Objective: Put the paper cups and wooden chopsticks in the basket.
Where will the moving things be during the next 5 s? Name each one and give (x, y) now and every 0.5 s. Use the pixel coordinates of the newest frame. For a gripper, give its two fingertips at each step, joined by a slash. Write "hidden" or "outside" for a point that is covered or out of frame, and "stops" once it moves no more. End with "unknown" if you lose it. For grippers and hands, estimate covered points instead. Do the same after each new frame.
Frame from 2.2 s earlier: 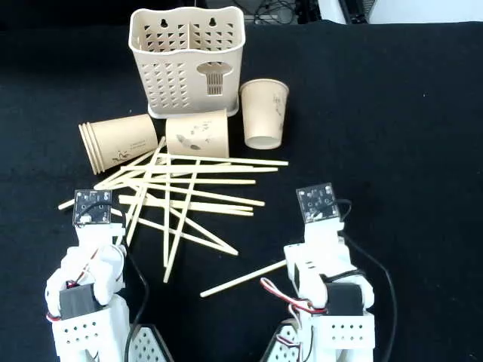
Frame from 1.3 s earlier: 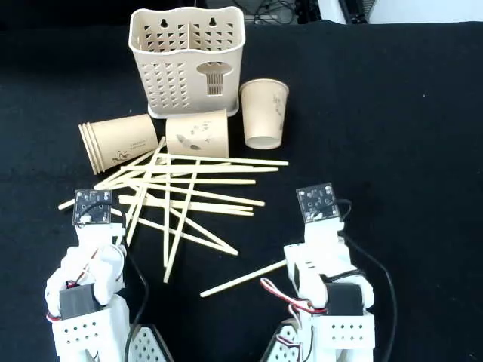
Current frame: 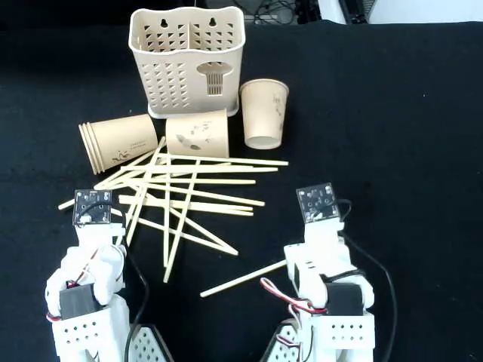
right gripper: (305, 240)/(312, 238) (305, 240)/(312, 238) (303, 239)/(311, 238) (296, 202)/(302, 201) (300, 150)/(306, 152) (300, 124)/(306, 122) (297, 104)/(304, 98) (277, 105)/(285, 95) (273, 112)/(287, 92) (275, 111)/(288, 91) (277, 82)/(289, 70)

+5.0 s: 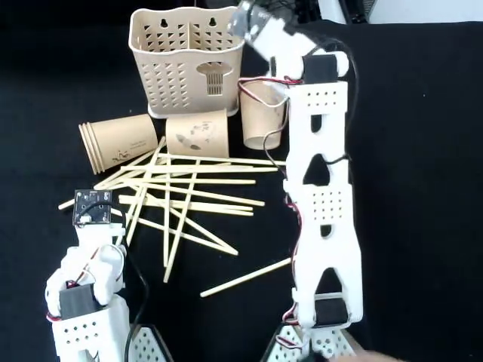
brown paper cup: (261, 115) (263, 122) (266, 137) (268, 144) (268, 144) (266, 144) (264, 145) (265, 146) (262, 150) (255, 156) (281, 117)
brown paper cup with leaf print: (198, 135) (198, 135) (198, 134) (198, 134) (198, 135) (198, 135) (198, 135) (198, 135) (199, 135) (199, 132) (192, 121)
stack of brown paper cups: (118, 143) (118, 142) (118, 141) (118, 141) (118, 141) (118, 141) (118, 141) (118, 141) (118, 141) (116, 139) (112, 134)
wooden chopstick: (222, 159) (222, 162) (222, 168) (223, 171) (223, 171) (223, 172) (223, 173) (223, 173) (221, 175) (214, 180) (219, 170)
wooden chopstick: (212, 170) (211, 173) (210, 178) (210, 180) (210, 180) (210, 181) (210, 181) (210, 181) (208, 182) (199, 191) (198, 190)
wooden chopstick: (187, 168) (186, 169) (183, 170) (182, 170) (182, 170) (182, 170) (182, 170) (182, 170) (180, 172) (169, 178) (162, 175)
wooden chopstick: (189, 181) (188, 181) (188, 182) (188, 183) (188, 183) (188, 183) (188, 183) (188, 183) (188, 184) (191, 194) (192, 193)
right gripper: (278, 84)/(291, 72) (269, 79)/(285, 67) (275, 100)/(293, 85) (282, 113)/(303, 96) (283, 121)/(308, 102) (277, 127)/(304, 108) (270, 130)/(300, 113) (269, 130)/(304, 115) (270, 142)/(292, 122) (273, 156)/(278, 140) (293, 131)/(297, 123)

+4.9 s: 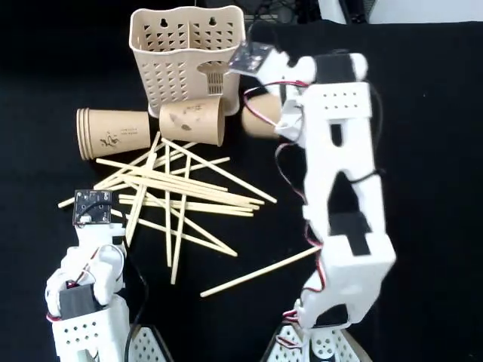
brown paper cup: (276, 116) (312, 121) (337, 108) (323, 128) (309, 149) (297, 168) (296, 180) stops
brown paper cup with leaf print: (192, 121) (192, 121) (192, 121) (192, 121) (192, 121) (192, 121) (192, 121) (192, 121) (192, 121) (185, 120) (207, 105)
right gripper: (288, 130)/(293, 122) (323, 136)/(328, 128) (342, 124)/(347, 117) (323, 144)/(329, 137) (304, 165)/(310, 157) (290, 179)/(299, 169) (282, 163)/(301, 147) (212, 149)/(235, 133) (193, 140)/(219, 126) (185, 136)/(203, 124) (200, 124)/(214, 112)

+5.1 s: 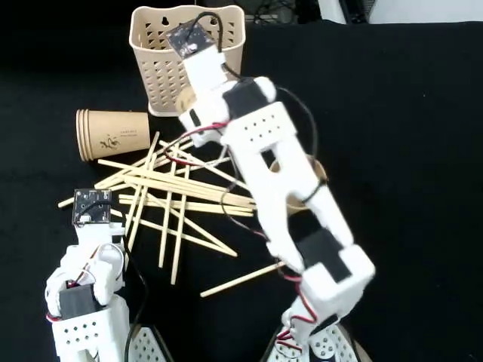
brown paper cup with leaf print: (213, 102) (266, 106) (321, 142) (332, 163) (323, 165) (319, 164) (318, 165) (311, 170) (304, 176) (298, 181) (303, 183)
right gripper: (204, 121)/(217, 109) (260, 128)/(275, 117) (321, 172)/(331, 162) (331, 189)/(334, 177) (324, 191)/(326, 179) (320, 189)/(321, 177) (319, 190)/(321, 179) (313, 187)/(318, 174) (305, 183)/(314, 168) (302, 177)/(314, 161) (315, 163)/(323, 152)

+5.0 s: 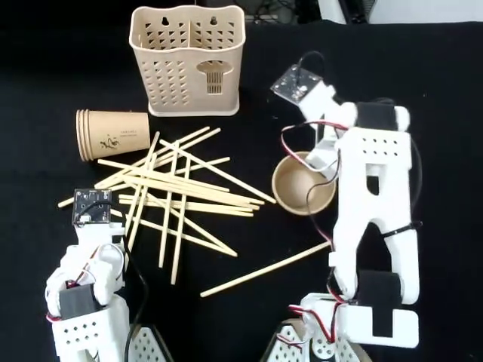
brown paper cup with leaf print: (303, 183) (303, 183) (304, 173) stops
stack of brown paper cups: (112, 134) (112, 134) (112, 134) (112, 134) (112, 133) (112, 130) (112, 123) (112, 112) (113, 114) (120, 121) (126, 128)
left gripper: (110, 246)/(104, 246) (110, 246)/(104, 246) (107, 241)/(101, 241) (88, 206)/(83, 205) (74, 157)/(71, 154) (89, 140)/(85, 136) (105, 134)/(101, 129) (108, 137)/(105, 130) (68, 118)/(63, 111) (91, 129)/(86, 123) (113, 140)/(109, 135)
right gripper: (315, 163)/(323, 152) (314, 165)/(322, 153) (317, 150)/(331, 136) (320, 158)/(336, 142) (321, 189)/(336, 175) (324, 208)/(340, 193) (326, 219)/(343, 204) stops

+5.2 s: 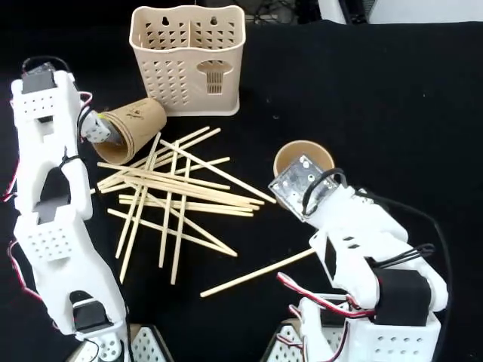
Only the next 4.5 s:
stack of brown paper cups: (129, 130) (130, 131) (126, 130) (119, 128) (112, 127) (63, 132) (40, 124) (46, 120) (48, 122) (50, 123)
left gripper: (122, 144)/(118, 140) (121, 144)/(117, 140) (119, 139)/(108, 141) (115, 130)/(93, 142) (112, 121)/(78, 143) (107, 168)/(63, 151) (91, 164)/(48, 146) (69, 126)/(36, 132) (55, 107)/(34, 106) (41, 89)/(32, 81)

